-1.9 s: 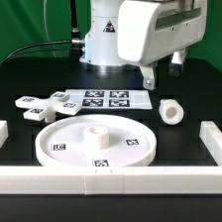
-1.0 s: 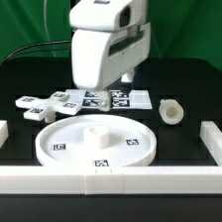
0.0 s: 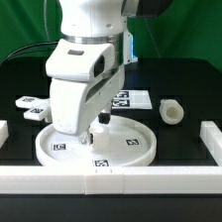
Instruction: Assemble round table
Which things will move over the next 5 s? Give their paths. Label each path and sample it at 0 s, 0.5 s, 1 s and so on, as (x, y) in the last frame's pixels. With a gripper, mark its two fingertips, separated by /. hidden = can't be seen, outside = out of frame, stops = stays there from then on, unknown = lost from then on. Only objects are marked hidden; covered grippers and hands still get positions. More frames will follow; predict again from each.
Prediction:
white round tabletop: (96, 143) (97, 143) (97, 143) (97, 143) (118, 145) (139, 145) (146, 145) stops
gripper: (87, 142)/(102, 124) (85, 145)/(100, 127) (87, 144)/(97, 132) (88, 143)/(97, 132) (110, 146)/(118, 134) (131, 146)/(138, 134) (138, 146)/(145, 134) (135, 149)/(146, 130) (133, 111)/(151, 98) (139, 104)/(160, 93) (141, 102)/(174, 97)

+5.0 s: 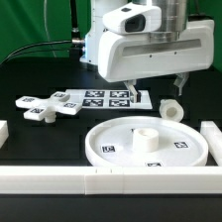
white cylindrical table leg: (171, 111) (171, 111) (171, 111) (169, 111) (167, 111) hidden hidden hidden (169, 87) (167, 92) (163, 88)
gripper: (141, 102)/(174, 97) (143, 102)/(179, 99) (151, 105)/(186, 102) (149, 105)/(183, 103) (147, 107)/(180, 108) (149, 112)/(182, 113) (149, 115)/(182, 116) (156, 116)/(177, 116) (157, 92)/(179, 91) (158, 102)/(181, 99) (154, 85)/(178, 81)

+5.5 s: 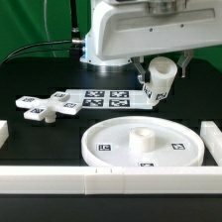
white cylindrical table leg: (159, 80) (148, 92) (145, 99) (143, 104) (146, 106) (147, 108) (148, 111) (147, 112) (145, 112) (145, 112) (147, 112)
gripper: (148, 81)/(174, 77) (141, 87)/(167, 85) (133, 90)/(158, 90) (132, 95)/(158, 94) (139, 97)/(164, 96) (135, 99)/(160, 98) (138, 103)/(162, 102) (126, 102)/(163, 101) (122, 86)/(162, 86) (120, 88)/(160, 88) (120, 90)/(159, 87)

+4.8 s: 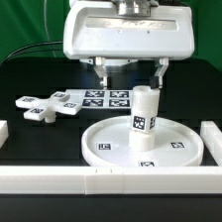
white round tabletop: (143, 144) (147, 143) (148, 143) (148, 143) (148, 143) (150, 142) (150, 142) (150, 144) stops
white cylindrical table leg: (145, 112) (149, 112) (150, 112) (150, 112) (150, 112) (151, 112) (150, 112) (151, 113) stops
gripper: (111, 88)/(151, 88) (125, 89)/(164, 83) (126, 90)/(165, 83) (131, 101)/(168, 94) (139, 104)/(162, 99) (139, 104)/(162, 100) (138, 102)/(164, 103) (141, 101)/(164, 104) (147, 100)/(159, 106) (149, 101)/(156, 107) (141, 101)/(166, 108)

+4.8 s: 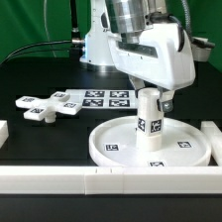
gripper: (144, 100)/(163, 109) (137, 102)/(170, 106) (136, 103)/(177, 102) (137, 105)/(176, 98) (138, 107)/(171, 97) (152, 107)/(169, 94) (152, 109)/(155, 95) (155, 114)/(144, 99) (156, 116)/(145, 101) (153, 113)/(147, 103) (147, 112)/(151, 103)

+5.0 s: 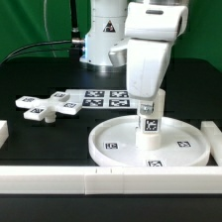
gripper: (147, 112)/(151, 103) (143, 111)/(156, 104) (139, 110)/(160, 105) (137, 109)/(163, 107) (138, 107)/(162, 109) (145, 105)/(162, 111) (137, 105)/(171, 110) (132, 108)/(173, 107) (130, 113)/(168, 106) (132, 115)/(163, 104) (139, 117)/(159, 103)

